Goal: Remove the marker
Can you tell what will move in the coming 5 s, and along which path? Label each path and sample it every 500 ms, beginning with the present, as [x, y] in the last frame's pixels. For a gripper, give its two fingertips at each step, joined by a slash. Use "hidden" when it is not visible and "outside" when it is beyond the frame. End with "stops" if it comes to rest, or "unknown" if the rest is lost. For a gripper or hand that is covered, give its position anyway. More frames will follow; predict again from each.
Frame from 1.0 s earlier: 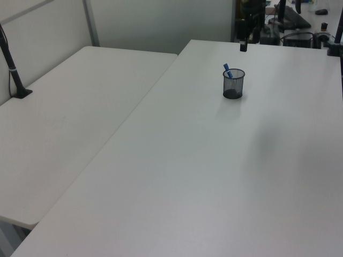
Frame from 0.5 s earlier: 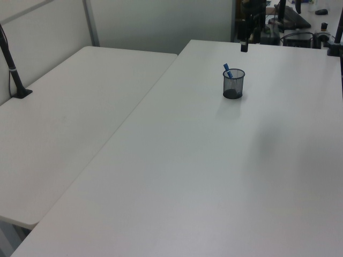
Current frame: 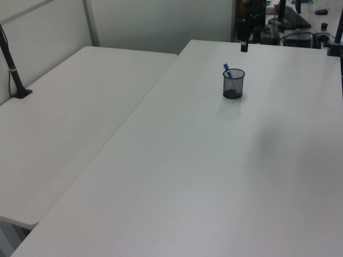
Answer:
blue and white marker: [232, 79] [232, 79] [232, 79] [232, 79] [232, 79] [232, 79] [233, 79] [234, 77] [233, 54] [247, 58] [264, 103]
gripper: [256, 44]/[244, 52] [256, 43]/[245, 52] [251, 40]/[242, 48] [240, 49]/[231, 58] [231, 59]/[223, 66] [229, 63]/[223, 68] [228, 65]/[225, 68] [227, 64]/[225, 66] [227, 38]/[224, 40] [236, 39]/[235, 41] [248, 90]/[246, 92]

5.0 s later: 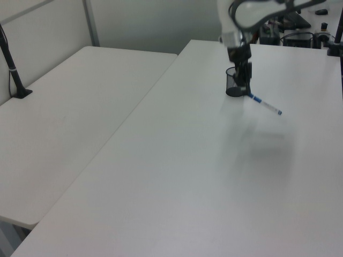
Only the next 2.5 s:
blue and white marker: [265, 104] [267, 124] stops
gripper: [248, 92]/[246, 94] [250, 117]/[249, 119] [250, 120]/[248, 125] [245, 101]/[238, 111] [246, 62]/[236, 70] [251, 48]/[239, 57]

